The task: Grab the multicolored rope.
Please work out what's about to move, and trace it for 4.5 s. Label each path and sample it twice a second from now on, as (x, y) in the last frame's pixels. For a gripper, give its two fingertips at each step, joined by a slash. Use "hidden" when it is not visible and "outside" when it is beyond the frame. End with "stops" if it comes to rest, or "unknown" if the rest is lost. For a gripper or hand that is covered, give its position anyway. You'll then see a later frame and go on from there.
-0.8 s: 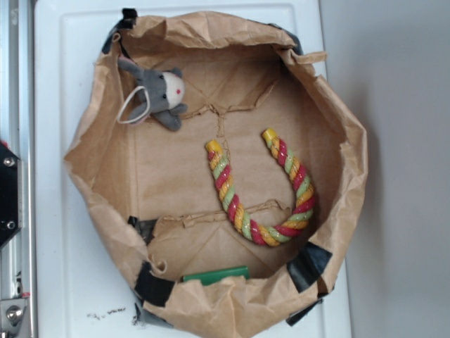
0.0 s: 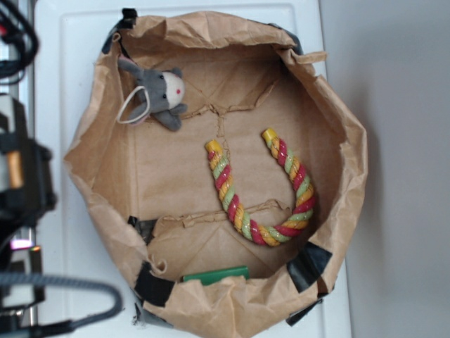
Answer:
multicolored twisted rope: (263, 196) (263, 196) (263, 196) (263, 196) (263, 196) (263, 196) (262, 196) (261, 196) (258, 190) (252, 173)
robot's right gripper: (23, 154)/(32, 265) (161, 117)/(170, 204) (161, 116)/(169, 204) (190, 119)/(198, 200) (222, 129)/(236, 201) (231, 184)/(248, 248) (251, 208)/(270, 270) (260, 205)/(279, 264) (268, 213)/(282, 250) (270, 205)/(280, 233)

